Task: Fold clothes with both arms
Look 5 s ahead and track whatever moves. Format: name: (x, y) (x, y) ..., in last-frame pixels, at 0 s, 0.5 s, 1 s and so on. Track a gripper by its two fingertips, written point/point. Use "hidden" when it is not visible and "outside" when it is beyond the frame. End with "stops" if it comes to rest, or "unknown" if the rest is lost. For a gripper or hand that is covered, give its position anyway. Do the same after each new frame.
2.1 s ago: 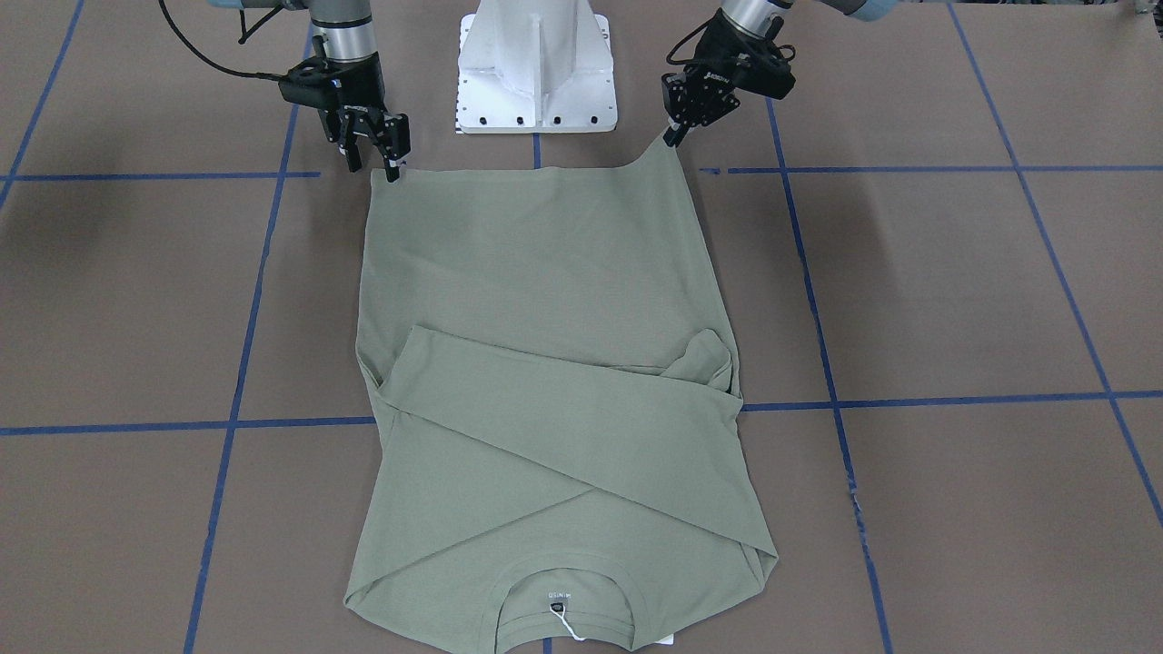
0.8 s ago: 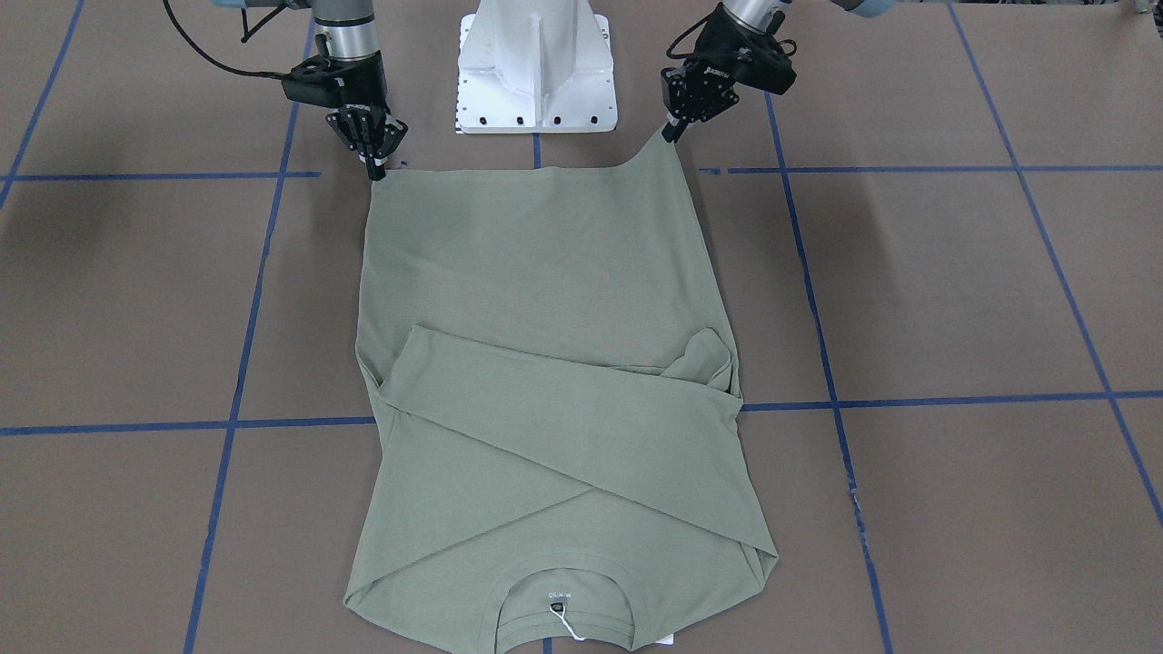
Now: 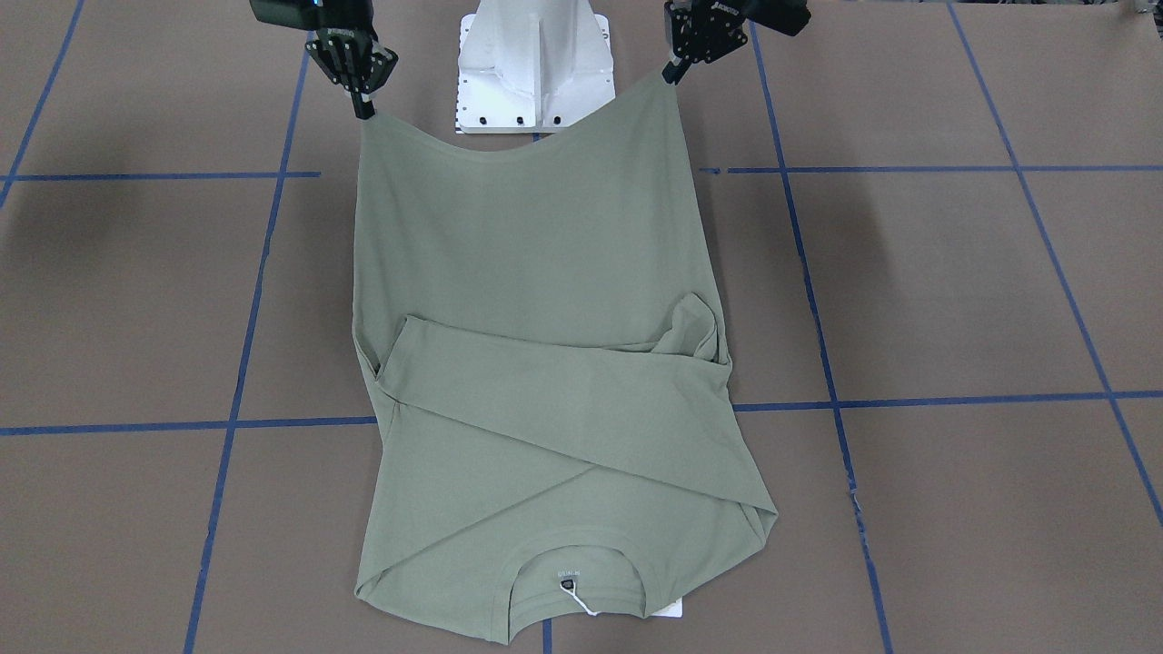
robot's left gripper: (675, 46)/(674, 46) outside (701, 140)/(700, 140) (734, 259)/(733, 259) (778, 354)/(777, 354) (788, 418)/(786, 418) (781, 433)/(779, 433) (794, 411)/(747, 407) (801, 325)/(740, 313) (750, 275)/(709, 268) (730, 263)/(695, 258)
robot's right gripper: (360, 83)/(359, 82) (353, 29)/(352, 29) (375, 144)/(374, 144) (355, 311)/(353, 311) (355, 399)/(354, 398) (367, 448)/(366, 448) (372, 466)/(371, 466) (396, 466)/(351, 456) (407, 438)/(334, 428) stops

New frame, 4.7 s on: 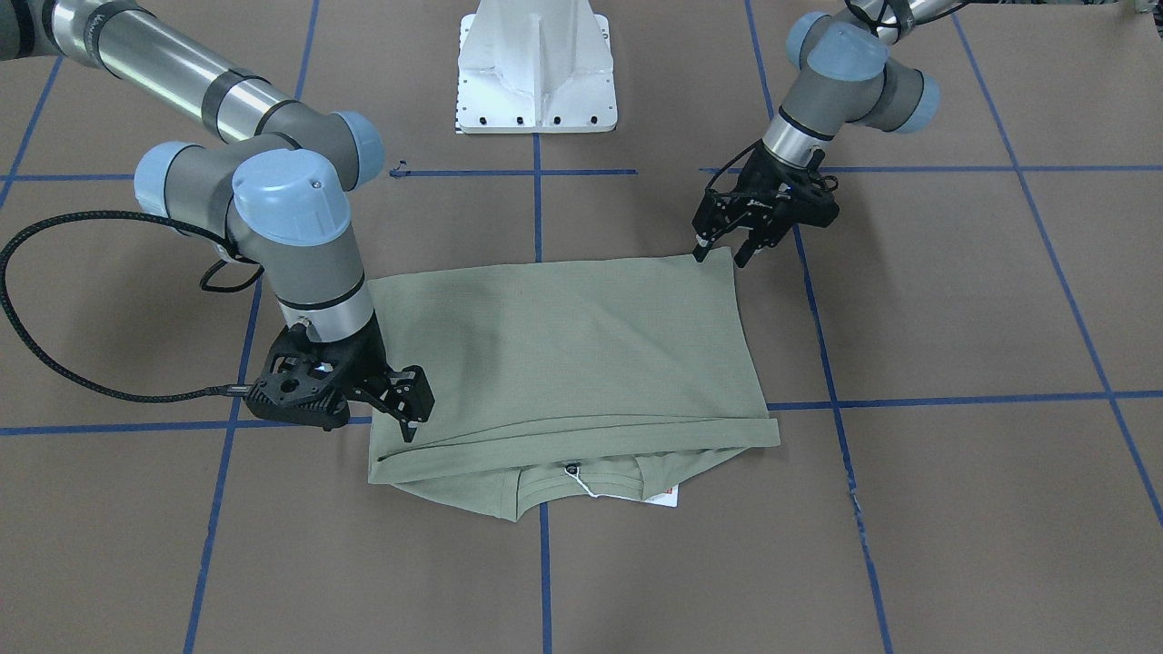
green long-sleeved shirt: (571, 380) (573, 378) (575, 377) (600, 392) (646, 422) (669, 441) (677, 452) (684, 463) stops
robot's left gripper: (736, 266)/(698, 260) (728, 264)/(697, 260) (720, 264)/(717, 264) (773, 285)/(770, 284) (860, 405)/(856, 405) (884, 546)/(879, 546) (893, 549)/(853, 545) (922, 487)/(849, 472) (924, 478)/(852, 463) stops
robot's right gripper: (408, 437)/(335, 427) (409, 437)/(335, 427) (409, 436)/(336, 426) (408, 436)/(335, 426) (410, 435)/(338, 426) (419, 429)/(346, 420) (461, 412)/(394, 398) (517, 435)/(463, 412) (544, 436)/(489, 419) (541, 433)/(496, 420) (541, 428)/(500, 417)

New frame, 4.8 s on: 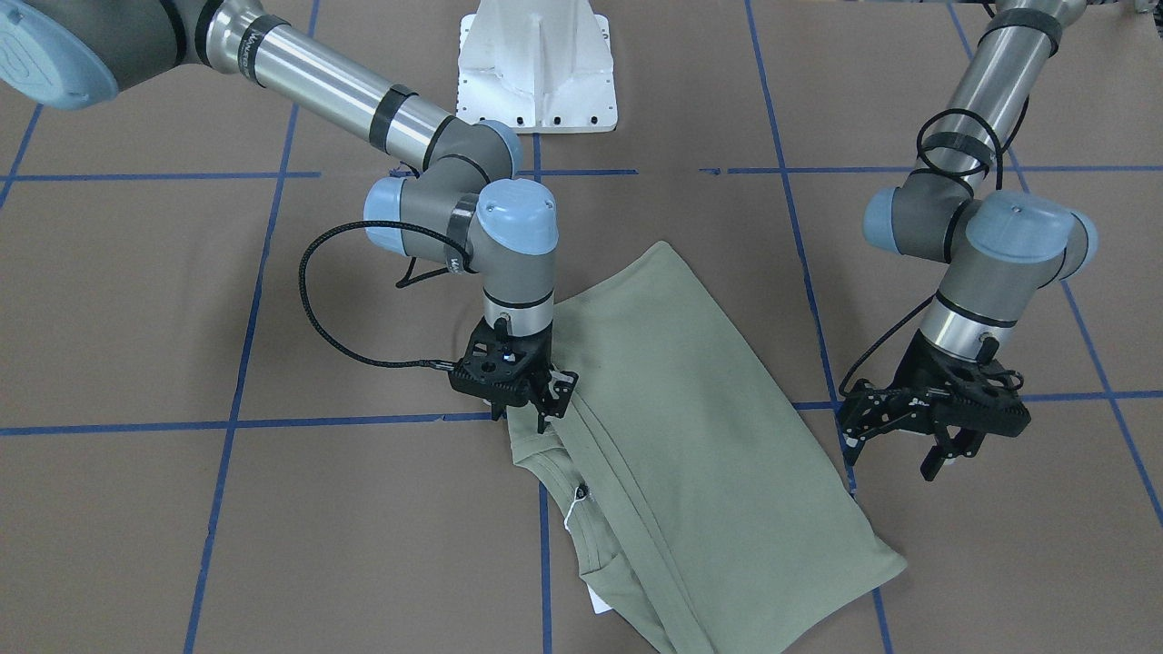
green long-sleeved shirt: (685, 465) (687, 465) (688, 465) (655, 439) (589, 388) (563, 370) stops
robot's right gripper: (541, 430)/(499, 418) (539, 427)/(503, 417) (526, 421)/(524, 420) (510, 373)/(508, 372) (467, 268)/(464, 268) (444, 254)/(441, 254) (464, 255)/(427, 252) (517, 266)/(455, 268) (512, 275)/(463, 277) (505, 275)/(460, 278) (490, 279)/(468, 280)

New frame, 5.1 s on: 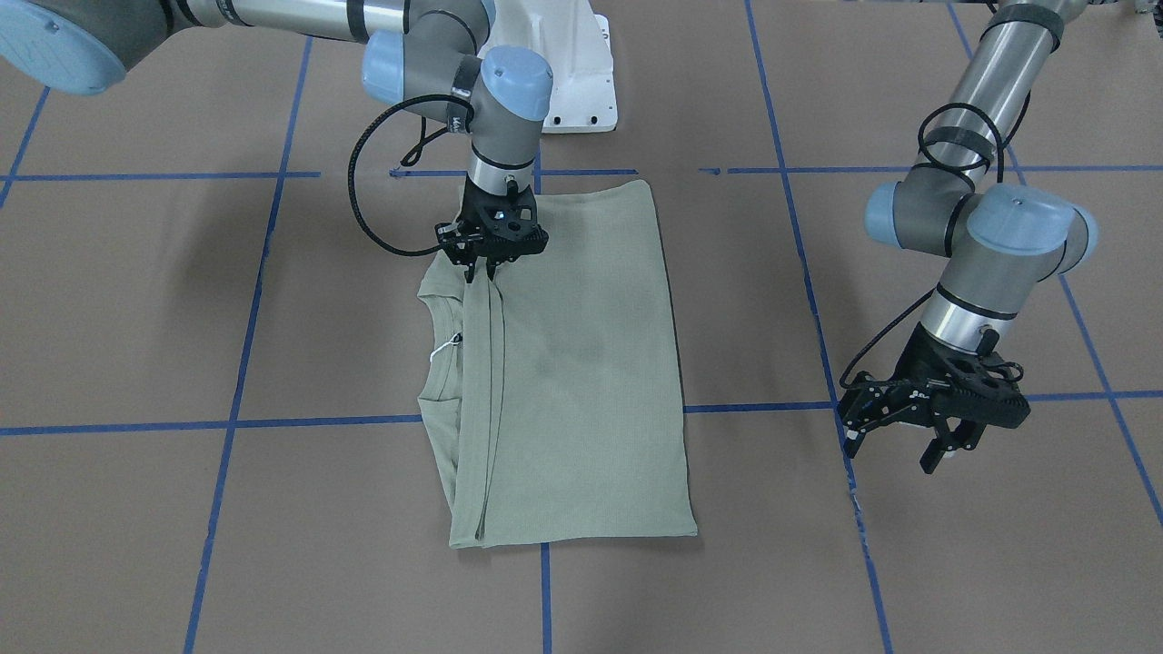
robot's right gripper: (488, 278)/(469, 280) (479, 277)/(456, 279) (434, 273)/(417, 274) (415, 271)/(410, 271) (485, 301)/(463, 303) (511, 327)/(472, 330) (502, 336)/(454, 340) (487, 340)/(441, 344) (450, 353)/(405, 357) (395, 367)/(346, 372) (451, 376)/(394, 380)

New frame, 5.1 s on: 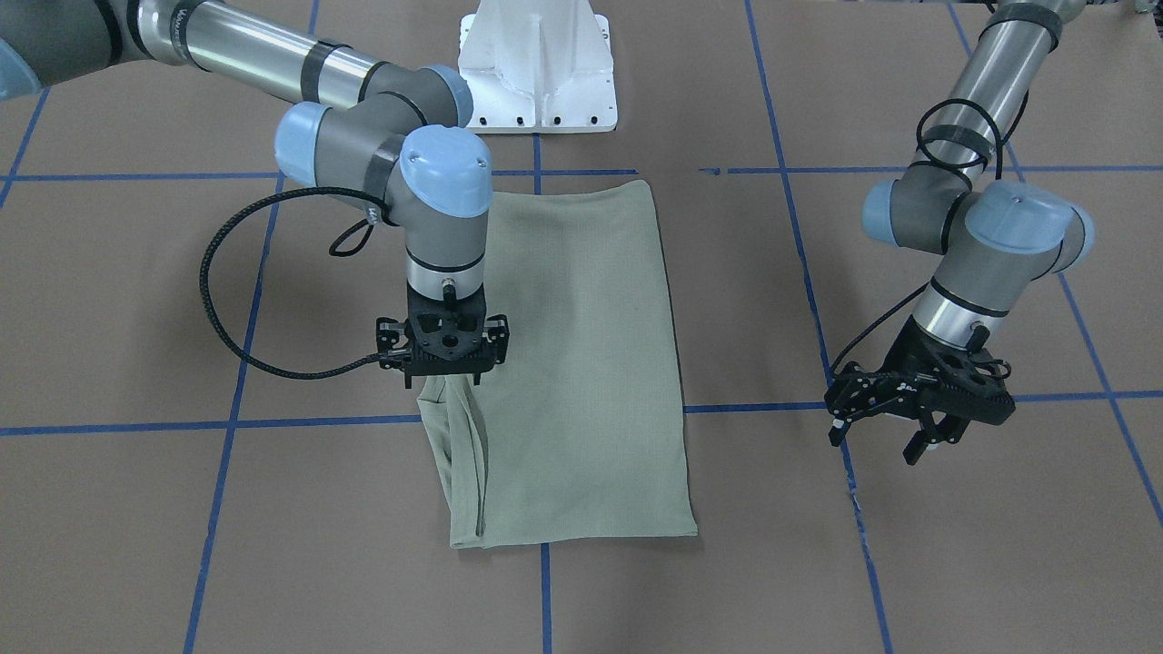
green long-sleeved shirt: (556, 365) (556, 365) (542, 373) (526, 383) (512, 391) stops
robot's left gripper: (904, 460)/(834, 443) (903, 460)/(834, 442) (903, 460)/(833, 442) (902, 460)/(833, 442) (902, 460)/(832, 442) (901, 459)/(831, 441) (865, 427)/(799, 409) (745, 297)/(687, 279) (654, 213)/(605, 200) (637, 205)/(597, 201) (633, 210)/(595, 207)
robot's right gripper: (470, 381)/(410, 384) (491, 406)/(429, 408) (476, 413)/(416, 415) (457, 418)/(398, 419) (401, 444)/(338, 446) (367, 469)/(298, 470) (377, 437)/(299, 438) (398, 293)/(334, 290) (433, 208)/(383, 205) (446, 185)/(401, 188) (446, 185)/(401, 188)

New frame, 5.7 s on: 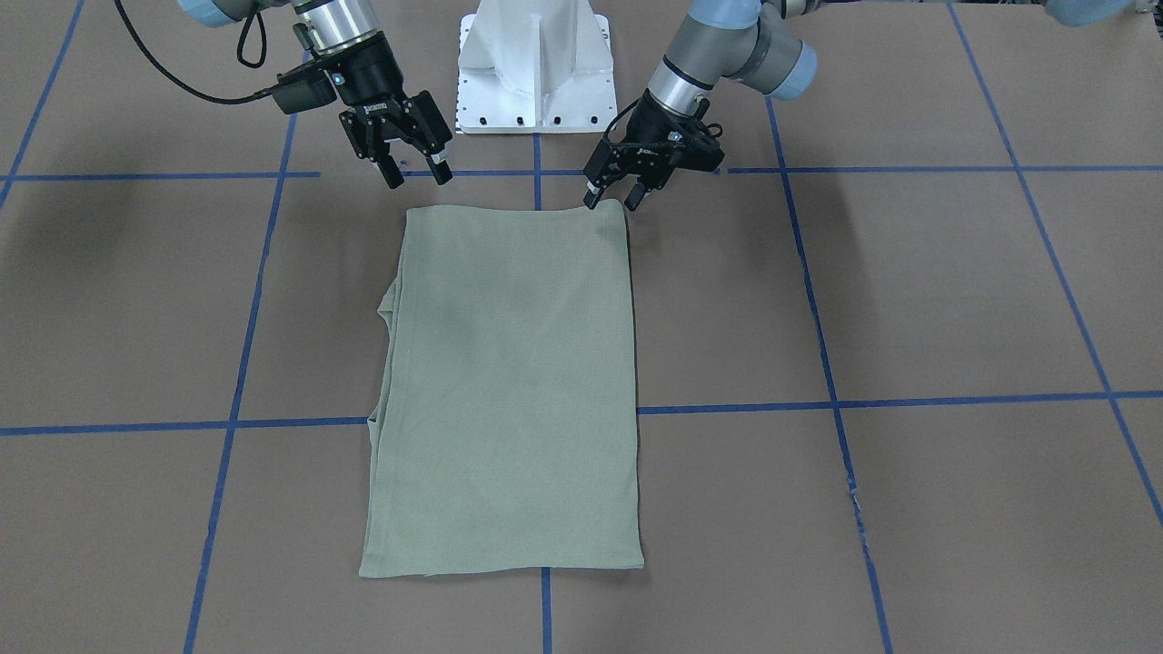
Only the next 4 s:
robot's left gripper: (626, 210)/(589, 207) (626, 216)/(588, 214) (624, 217)/(588, 215) (620, 217)/(586, 215) (601, 219)/(598, 219) stops
robot's right gripper: (445, 185)/(401, 188) (445, 185)/(401, 189) (445, 185)/(401, 189) (446, 186)/(401, 190) (447, 188)/(402, 191) (438, 213)/(401, 204) (468, 233)/(431, 219) stops

